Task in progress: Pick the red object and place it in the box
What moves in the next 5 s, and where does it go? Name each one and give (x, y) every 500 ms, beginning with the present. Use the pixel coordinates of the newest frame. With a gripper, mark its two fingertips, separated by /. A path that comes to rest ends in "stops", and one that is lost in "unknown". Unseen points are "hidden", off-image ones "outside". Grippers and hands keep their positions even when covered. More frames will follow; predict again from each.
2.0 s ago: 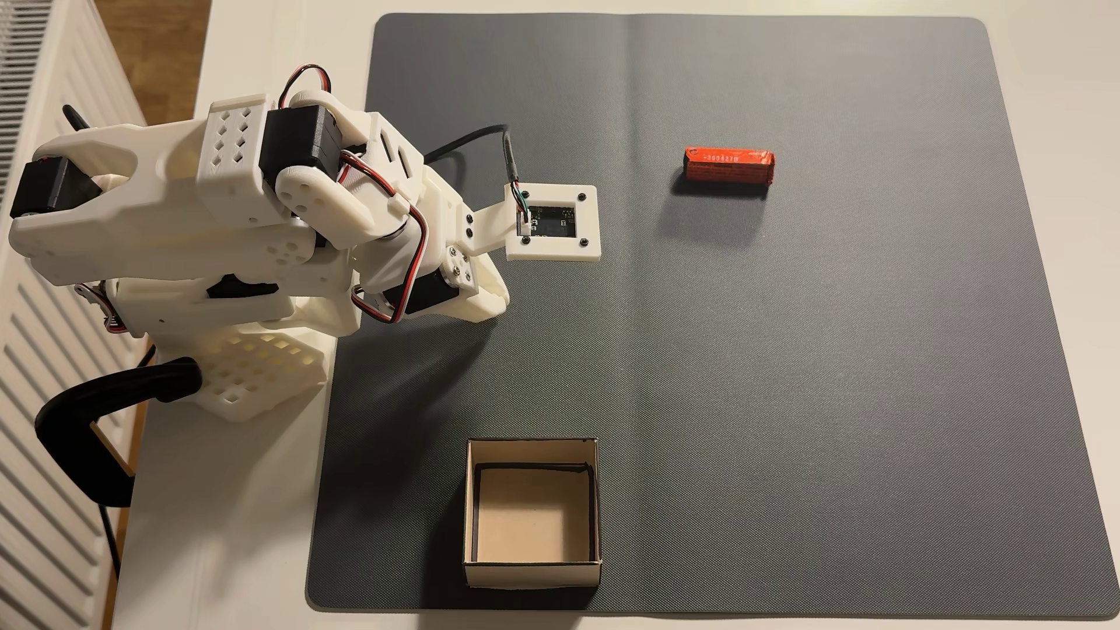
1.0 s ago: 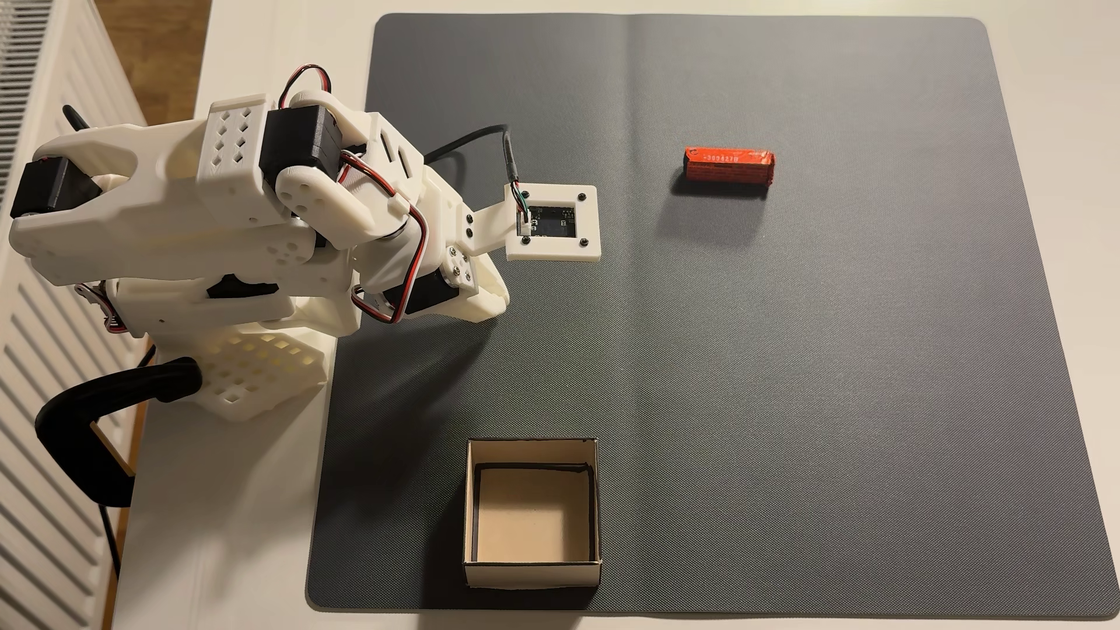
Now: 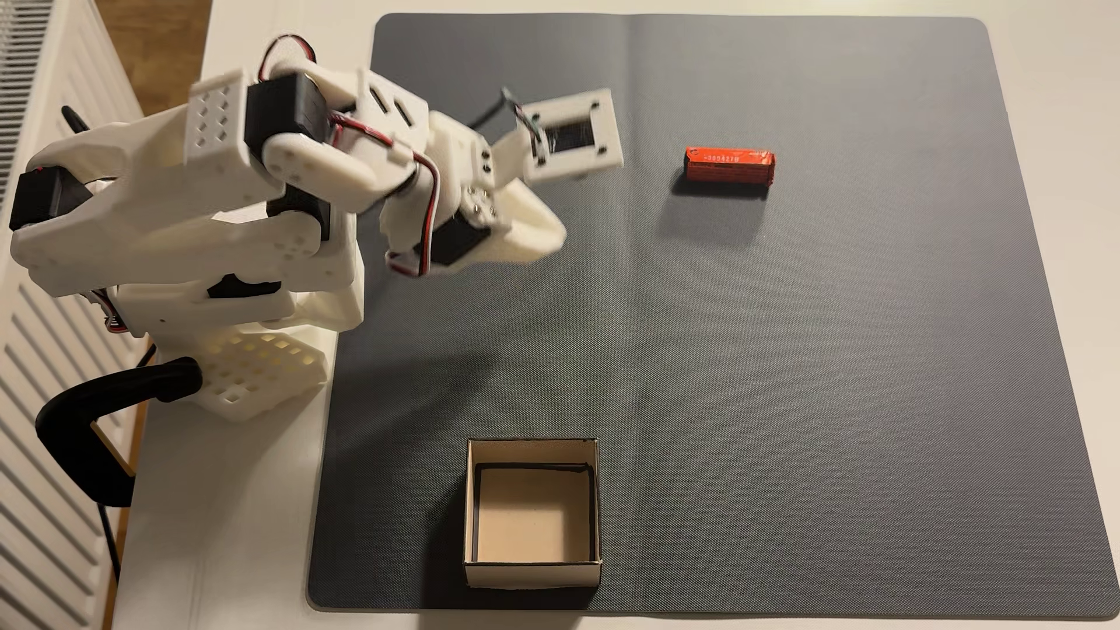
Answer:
gripper: (592, 244)/(592, 244) (612, 68)/(612, 68) (649, 32)/(649, 32) (733, 119)/(684, 145) (753, 117)/(697, 145) (748, 132)/(691, 156) (751, 147)/(695, 170) (751, 148)/(699, 169) (752, 149)/(718, 164) (757, 164)/(728, 175) (756, 167)/(736, 176)

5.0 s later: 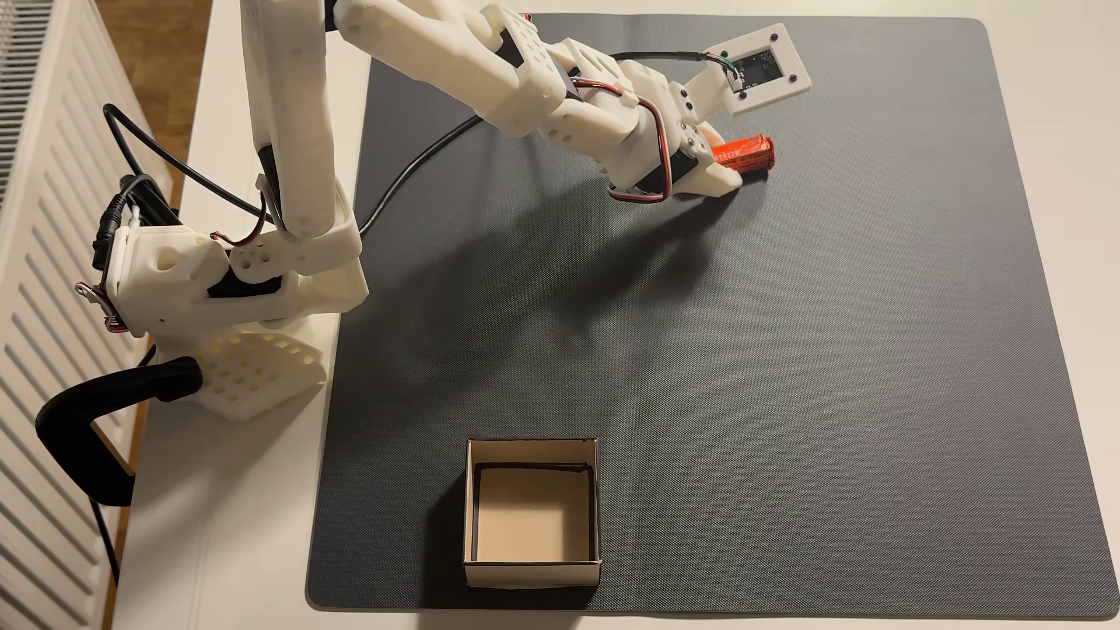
red wrapped bar: (731, 157) (742, 105) (724, 170) (609, 357) (563, 385) (532, 436) (538, 476) (543, 517) stops
gripper: (756, 168)/(736, 175) (773, 115)/(754, 125) (755, 197)/(737, 213) (636, 361)/(621, 370) (587, 389)/(571, 396) (550, 442)/(537, 446) (559, 441)/(535, 450) (620, 299)/(620, 299) (635, 195)/(635, 195) (610, 275)/(610, 275) (538, 332)/(538, 332)

